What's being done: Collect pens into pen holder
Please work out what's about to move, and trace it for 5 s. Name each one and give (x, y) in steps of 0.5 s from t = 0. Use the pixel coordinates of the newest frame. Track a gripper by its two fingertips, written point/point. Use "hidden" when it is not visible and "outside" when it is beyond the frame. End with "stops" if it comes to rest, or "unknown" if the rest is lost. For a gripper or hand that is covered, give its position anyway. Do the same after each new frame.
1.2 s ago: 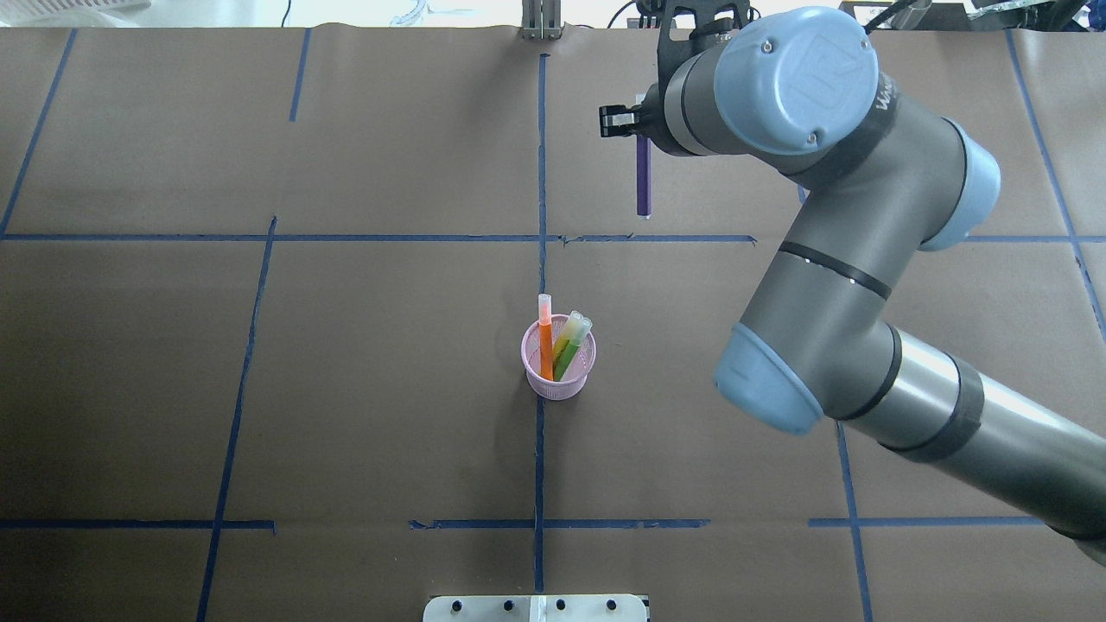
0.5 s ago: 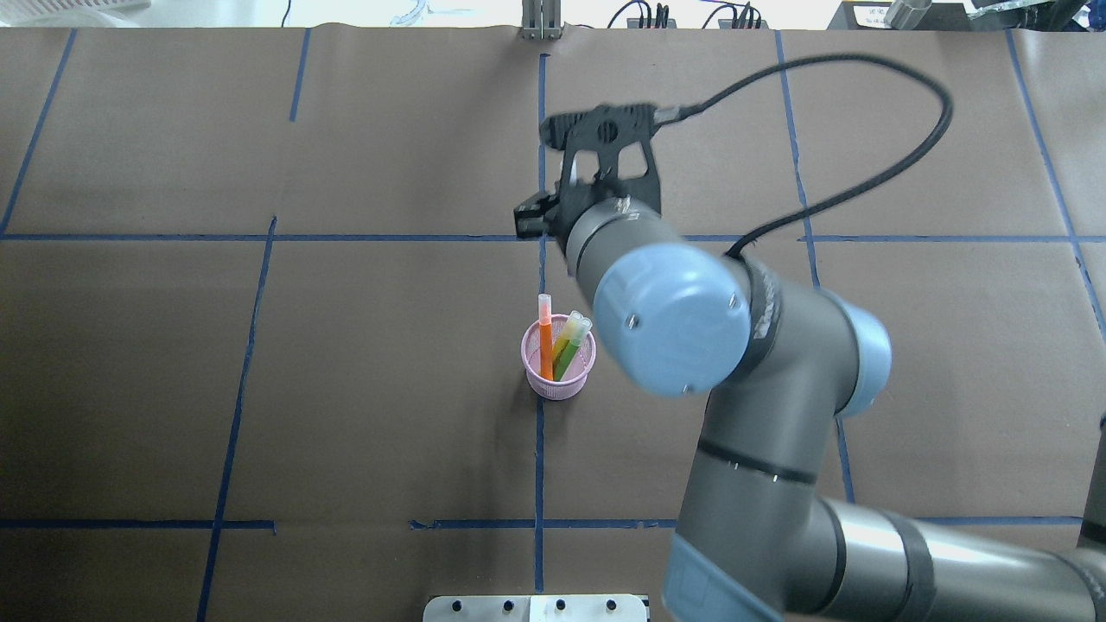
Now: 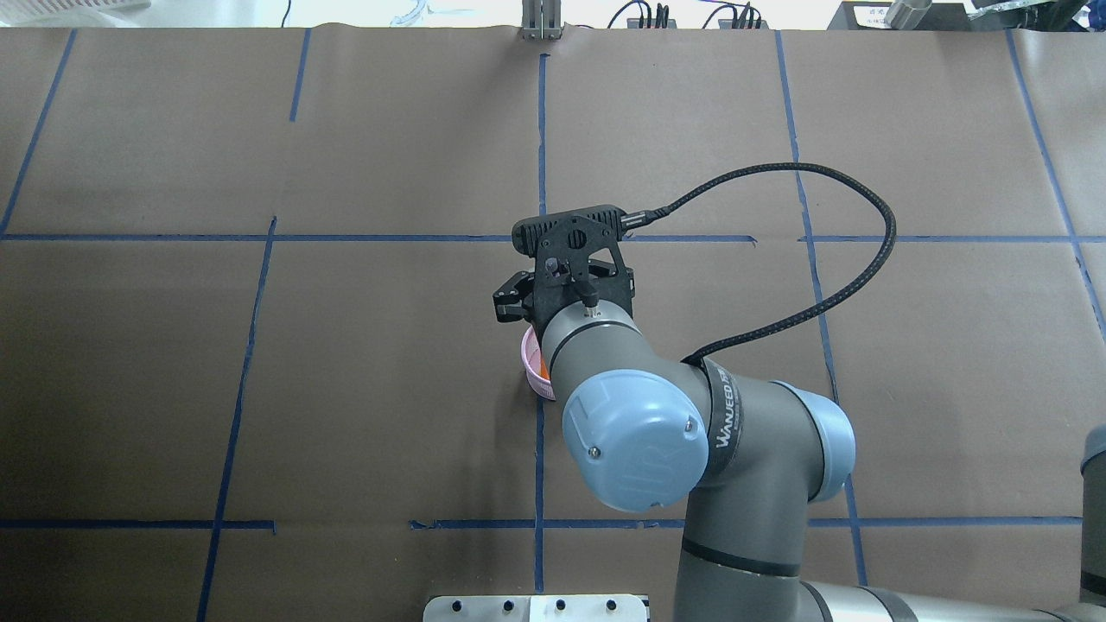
robot's right gripper: (541, 266)/(556, 263) (549, 301)/(564, 298) (550, 309)/(565, 306) (529, 297)/(586, 287) (584, 235)/(658, 219) (739, 174)/(810, 156) (974, 130)/(1037, 108) outside outside outside outside

